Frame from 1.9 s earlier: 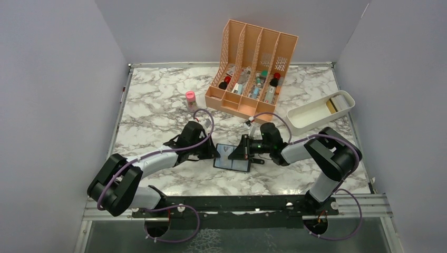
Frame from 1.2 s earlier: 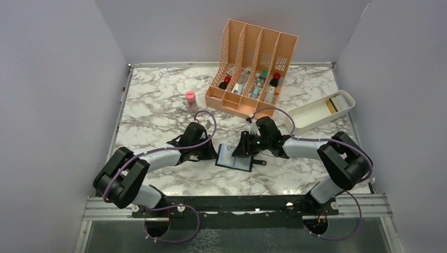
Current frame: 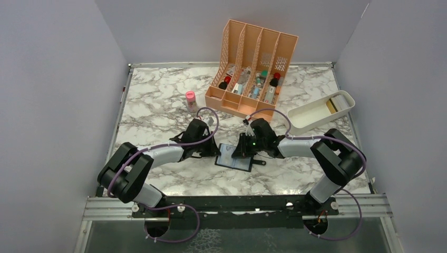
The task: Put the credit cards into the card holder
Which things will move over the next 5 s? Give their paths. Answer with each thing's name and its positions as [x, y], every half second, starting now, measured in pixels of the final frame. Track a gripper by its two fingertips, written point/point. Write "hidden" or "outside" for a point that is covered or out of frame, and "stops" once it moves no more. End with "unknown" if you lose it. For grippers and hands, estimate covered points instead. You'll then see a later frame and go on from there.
robot's left gripper: [221, 153]/[221, 153] [220, 152]/[220, 152] [225, 150]/[226, 150] [229, 150]/[230, 150] [232, 151]/[234, 151] [234, 152]/[236, 152] [234, 152]/[236, 152] [230, 151]/[232, 151] [222, 152]/[224, 152] [219, 154]/[220, 154] [214, 152]/[219, 152]
robot's right gripper: [233, 156]/[234, 156] [232, 155]/[233, 155] [232, 155]/[233, 155] [233, 153]/[236, 152] [237, 148]/[242, 147] [236, 143]/[243, 143] [236, 146]/[240, 146] [237, 147]/[241, 147] [243, 150]/[248, 150] [245, 126]/[255, 124] [291, 87]/[303, 87]

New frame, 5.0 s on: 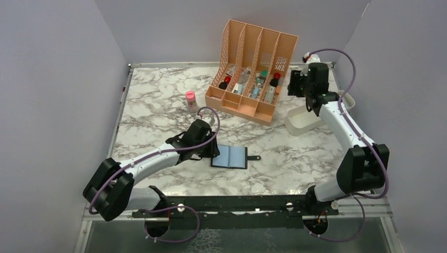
robot's left gripper: [214, 153]/[219, 153] [210, 133]/[226, 137] [203, 132]/[222, 136] [202, 131]/[220, 134] stops
robot's right gripper: [289, 87]/[301, 87] [315, 98]/[328, 97] [325, 96]/[337, 94] [326, 99]/[338, 97] [329, 101]/[342, 99] [330, 110]/[341, 107] [335, 108]/[342, 107] [336, 107]/[341, 106] [338, 104]/[342, 103] [335, 103]/[335, 103] [325, 102]/[325, 102]

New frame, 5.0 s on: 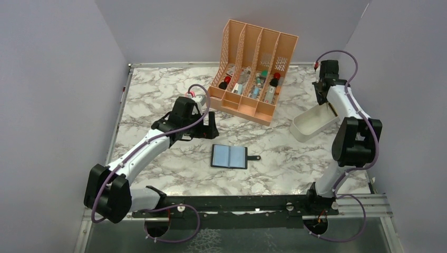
gold credit card: [332, 108] [306, 96] [272, 116] [240, 147] [235, 152] [235, 156] [234, 157] [231, 157] [230, 158] [228, 158] [226, 160]
robot's left gripper: [201, 132]/[218, 134] [210, 139]/[218, 140] [212, 149]/[217, 148] [213, 154]/[215, 154] [216, 157]/[216, 157] [216, 159]/[216, 159] stops
robot's right gripper: [325, 101]/[325, 101] [312, 92]/[312, 92] [263, 118]/[263, 118] [243, 145]/[243, 145] [237, 149]/[237, 149] [239, 154]/[239, 154] [236, 155]/[236, 155] [235, 154]/[235, 154] [232, 157]/[233, 157] [228, 157]/[231, 158] [226, 159]/[230, 159]

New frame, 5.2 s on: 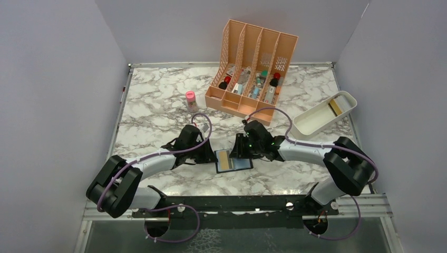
black card holder with blue sleeves: [233, 159] [234, 160] [234, 161] [235, 162] [235, 164] [235, 164] [234, 164] [240, 163] stops
robot's left gripper: [216, 160]/[218, 160] [213, 160]/[221, 159] [214, 158]/[224, 157] [219, 159]/[227, 158] [222, 159]/[230, 157] [216, 160]/[226, 159] [217, 161]/[227, 159] [224, 158]/[232, 156] [235, 157]/[242, 156] [239, 158]/[245, 158] [237, 156]/[241, 156]
robot's right gripper: [230, 156]/[235, 156] [244, 148]/[255, 149] [255, 149]/[265, 150] [254, 153]/[258, 154] [256, 153]/[265, 156] [260, 157]/[269, 161] [258, 162]/[264, 165] [257, 163]/[258, 163] [254, 163]/[255, 163] [250, 159]/[250, 159] [247, 159]/[248, 159]

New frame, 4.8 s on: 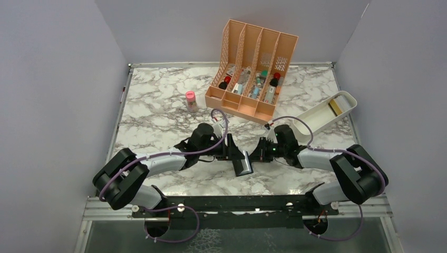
robot's left gripper: [239, 157]/[245, 157] [233, 152]/[239, 153] [226, 149]/[235, 149] [220, 147]/[227, 146] [230, 153]/[230, 153] [238, 154]/[239, 155] [239, 157]/[239, 157] [240, 159]/[242, 159] [241, 159]/[243, 160] [242, 161]/[244, 162] [241, 167]/[243, 167]

